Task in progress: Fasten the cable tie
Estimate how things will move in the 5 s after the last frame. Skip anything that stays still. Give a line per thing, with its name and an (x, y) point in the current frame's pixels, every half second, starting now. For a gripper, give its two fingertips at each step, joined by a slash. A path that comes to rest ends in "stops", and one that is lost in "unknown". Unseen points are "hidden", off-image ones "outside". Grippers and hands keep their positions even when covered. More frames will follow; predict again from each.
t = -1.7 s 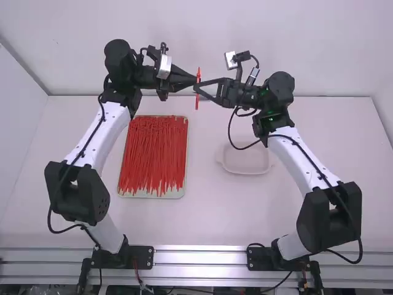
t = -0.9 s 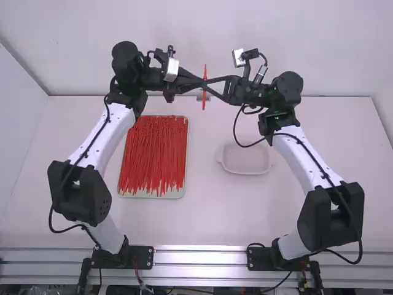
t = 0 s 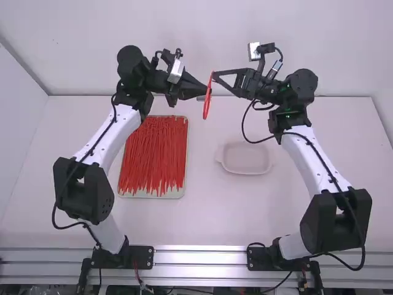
red cable tie: (208, 98) (210, 102) (209, 104) (211, 104) (213, 107) (214, 106) (215, 104) (216, 101) (217, 94) (213, 86) (205, 80)
robot's left gripper: (211, 91)/(211, 91) (214, 93)/(214, 93) (214, 95)/(214, 95) (215, 96)/(215, 96) (216, 101)/(216, 101) (215, 111)/(215, 111) (214, 120)/(214, 120) (213, 123)/(213, 123) (213, 120)/(213, 120) (209, 109)/(209, 109) (206, 104)/(206, 104)
robot's right gripper: (214, 75)/(215, 75) (209, 78)/(209, 78) (209, 79)/(209, 79) (213, 80)/(213, 80) (212, 81)/(212, 81) (213, 75)/(213, 75) (213, 70)/(213, 70) (216, 64)/(214, 61) (219, 70)/(218, 73) (216, 85)/(217, 88) (199, 96)/(202, 92)

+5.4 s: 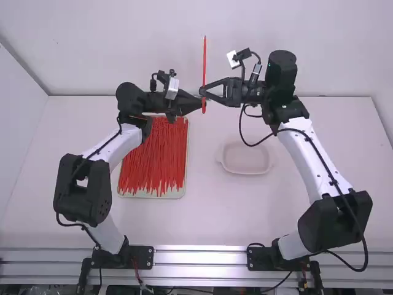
red cable tie: (204, 78) (208, 81) (216, 86) (235, 99) (236, 115) (237, 131) (239, 142) (240, 151) stops
robot's left gripper: (206, 104)/(206, 104) (206, 104)/(206, 104) (206, 91)/(203, 117) (196, 107)/(198, 119) (189, 120)/(196, 129) (180, 125)/(190, 134) (179, 127)/(189, 136) (179, 128)/(189, 137) (166, 130)/(178, 136) (166, 128)/(179, 135) (159, 129)/(172, 134)
robot's right gripper: (199, 92)/(200, 91) (201, 90)/(201, 90) (212, 95)/(212, 95) (231, 108)/(231, 108) (235, 116)/(235, 116) (235, 136)/(235, 136) (237, 148)/(237, 148) (228, 148)/(249, 148) (234, 150)/(256, 151) (237, 149)/(260, 147) (268, 158)/(285, 159)

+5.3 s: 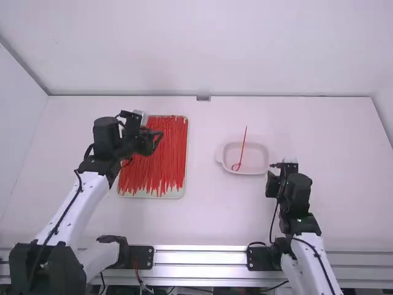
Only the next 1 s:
robot's left gripper: (152, 130)/(162, 133) (139, 153)/(142, 154) (133, 173)/(133, 173)
robot's right gripper: (269, 172)/(281, 173) (274, 179)/(277, 179) (279, 172)/(279, 172)

